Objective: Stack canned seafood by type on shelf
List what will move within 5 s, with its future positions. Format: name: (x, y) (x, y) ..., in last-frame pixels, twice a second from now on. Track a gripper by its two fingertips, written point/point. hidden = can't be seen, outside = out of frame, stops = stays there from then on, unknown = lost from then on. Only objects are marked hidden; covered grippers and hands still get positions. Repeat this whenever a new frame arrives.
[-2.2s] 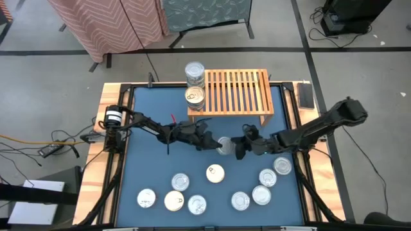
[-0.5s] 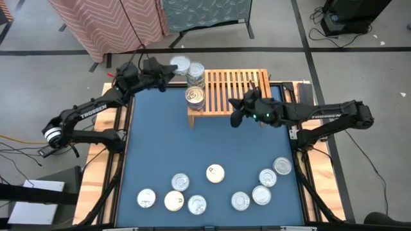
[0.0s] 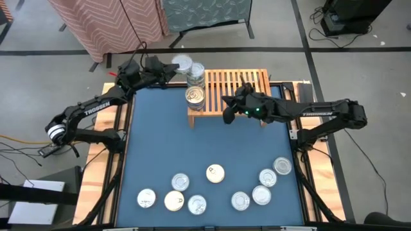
silver can with green label: (182, 64) (187, 65) (187, 63) (188, 62) (188, 62) (188, 61) (189, 64) stops
robot's right gripper: (222, 97)/(222, 97) (218, 99)/(218, 99) (218, 99)/(219, 98) (217, 100)/(220, 97) (215, 101)/(218, 97) (214, 101)/(218, 97) (214, 102)/(217, 98) (212, 95)/(215, 92) (194, 77)/(197, 73) (191, 69)/(194, 64) (192, 66)/(195, 61)

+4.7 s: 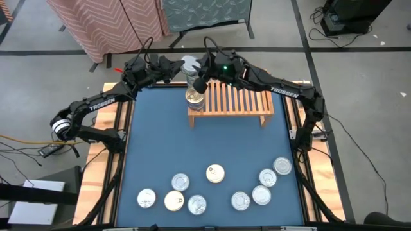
silver can with green label: (261, 195) (261, 195) (261, 195) (261, 195) (261, 195) (261, 195) (261, 195) (261, 195) hidden hidden (221, 148)
robot's left gripper: (184, 65)/(185, 61) (184, 65)/(185, 61) (190, 65)/(191, 61) (186, 63)/(188, 60) (180, 61)/(181, 58) (167, 69)/(164, 71) (147, 94)/(140, 98) (154, 93)/(150, 97) (159, 95)/(157, 98) (159, 98)/(157, 101) (156, 102)/(158, 105)
robot's right gripper: (193, 66)/(196, 61) (192, 67)/(195, 62) (191, 69)/(194, 63) (194, 67)/(197, 62) (194, 68)/(197, 63) (217, 81)/(218, 76) (254, 161)/(254, 158) (258, 200)/(259, 197) (261, 203)/(262, 200) (237, 166)/(237, 162) (202, 154)/(203, 151)

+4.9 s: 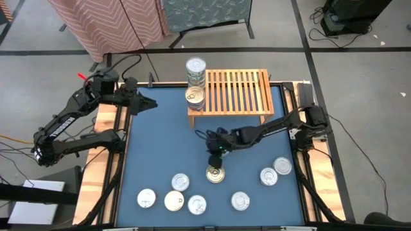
silver can with green label: (221, 148) hidden hidden (200, 153) stops
robot's left gripper: (156, 102)/(158, 105) (157, 105)/(159, 108) (160, 109)/(162, 113) (162, 110)/(165, 114) (167, 120)/(170, 124) (175, 137)/(177, 139) (177, 141)/(180, 139) (182, 146)/(185, 144) (184, 146)/(187, 144) (184, 147)/(187, 145) (190, 151)/(194, 150)
robot's right gripper: (207, 152)/(208, 149) (215, 138)/(216, 137) (218, 153)/(218, 153) (197, 154)/(197, 154) (200, 157)/(200, 157) (205, 158)/(205, 158) (209, 157)/(209, 157) stops

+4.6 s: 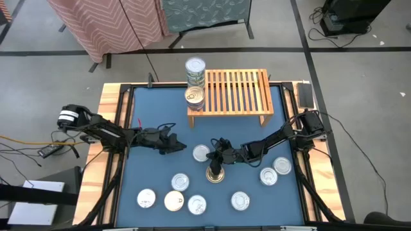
robot's left gripper: (184, 149)/(187, 147) (192, 152)/(195, 151) (191, 153)/(195, 151) (192, 152)/(196, 152) (193, 153)/(197, 153) (190, 155)/(196, 155) (191, 153)/(199, 153) (197, 153)/(205, 153) (200, 152)/(204, 152) (202, 153)/(205, 152) (203, 150)/(205, 149)
robot's right gripper: (209, 159)/(209, 159) (210, 159)/(210, 159) (209, 159)/(209, 159) (209, 159)/(209, 159) (209, 159)/(209, 159) (209, 159)/(209, 159) (209, 159)/(209, 159) (209, 158)/(209, 158) (210, 159)/(210, 159) (211, 158)/(211, 158) (217, 146)/(217, 146)

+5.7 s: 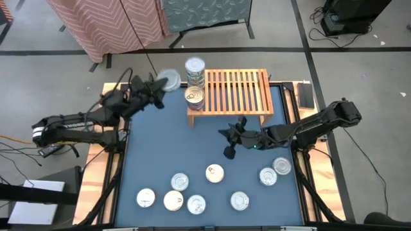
silver can with green label: (169, 80) (180, 65) (184, 54) (187, 59) (190, 59) (192, 58) stops
robot's left gripper: (171, 82)/(168, 79) (179, 66)/(180, 63) (182, 56)/(183, 52) (186, 59)/(187, 56) (187, 57)/(188, 53) (190, 58)/(191, 54) stops
robot's right gripper: (218, 131)/(218, 131) (217, 99)/(217, 99) (218, 98)/(218, 98) (218, 95)/(218, 95) (217, 96)/(218, 95) (215, 91)/(217, 89) (211, 82)/(218, 72) (194, 68)/(202, 57) (191, 69)/(198, 56) (190, 68)/(197, 55) (193, 63)/(200, 51)

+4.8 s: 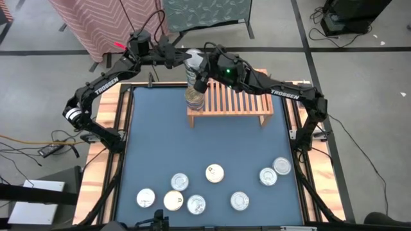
robot's left gripper: (190, 59)/(191, 56) (190, 58)/(191, 55) (190, 60)/(190, 57) (188, 59)/(188, 56) (188, 56)/(188, 54) (190, 54)/(190, 52) (194, 59)/(193, 57) (189, 55)/(189, 53) (188, 55)/(187, 54) (187, 58)/(187, 57) (182, 55)/(181, 54)
robot's right gripper: (191, 66)/(198, 54) (197, 63)/(203, 53) (197, 65)/(203, 54) (197, 64)/(204, 54) (198, 60)/(205, 49) (198, 58)/(205, 48) (197, 55)/(204, 45) (197, 57)/(204, 48) stops

